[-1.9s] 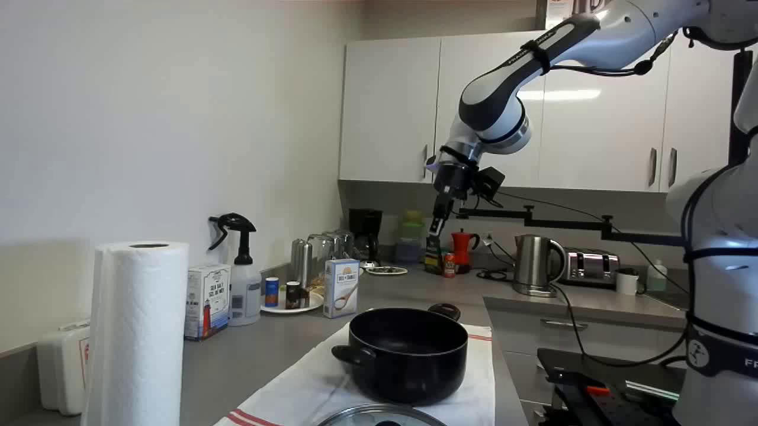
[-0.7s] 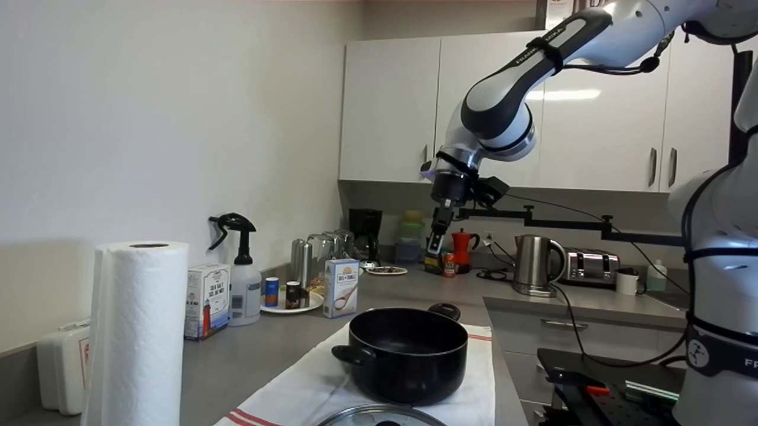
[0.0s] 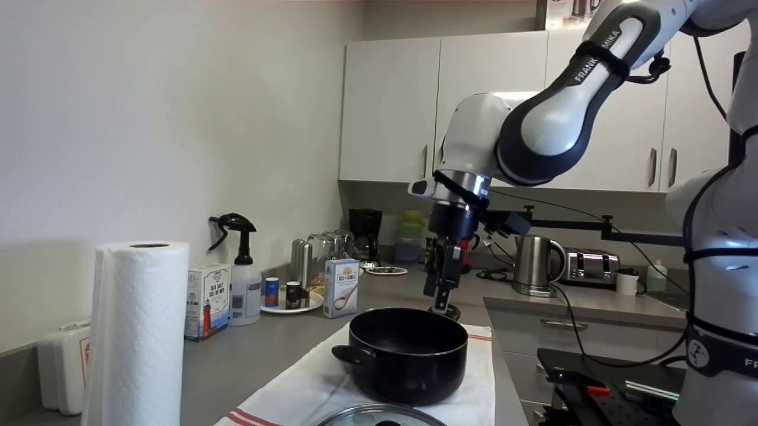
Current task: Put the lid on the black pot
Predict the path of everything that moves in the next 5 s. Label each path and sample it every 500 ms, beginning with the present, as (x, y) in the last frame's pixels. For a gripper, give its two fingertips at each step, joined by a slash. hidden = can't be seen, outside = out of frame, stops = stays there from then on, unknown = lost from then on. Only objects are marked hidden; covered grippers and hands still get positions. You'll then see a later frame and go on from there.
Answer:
glass pot lid: (384, 425) (384, 425) (384, 425) (384, 425) (384, 425) (384, 425) (384, 425) (384, 425) (390, 425) (401, 424) (408, 404)
gripper: (427, 294)/(436, 310) (421, 326)/(434, 356) (401, 348)/(412, 385) (390, 378)/(401, 420) (393, 410)/outside (391, 416)/outside (387, 419)/outside outside outside outside (404, 374)/(417, 396)

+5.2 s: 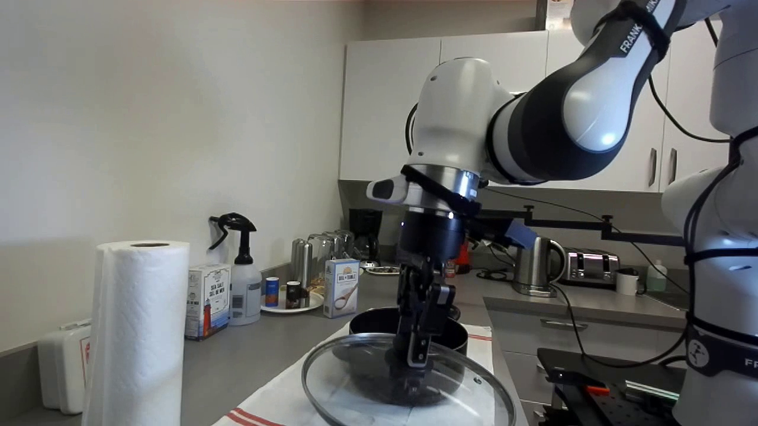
glass pot lid: (409, 385) (402, 332) (404, 308) (407, 303) (409, 308) (408, 315) (407, 322) (407, 324) stops
gripper: (402, 345)/(413, 363) (400, 296)/(402, 307) (407, 282)/(404, 290) (411, 279)/(406, 286) (412, 287)/(405, 294) (411, 297)/(403, 304) (410, 302)/(402, 310) (410, 304)/(402, 312) (410, 306)/(402, 313) (411, 309)/(403, 315) (410, 300)/(396, 310)

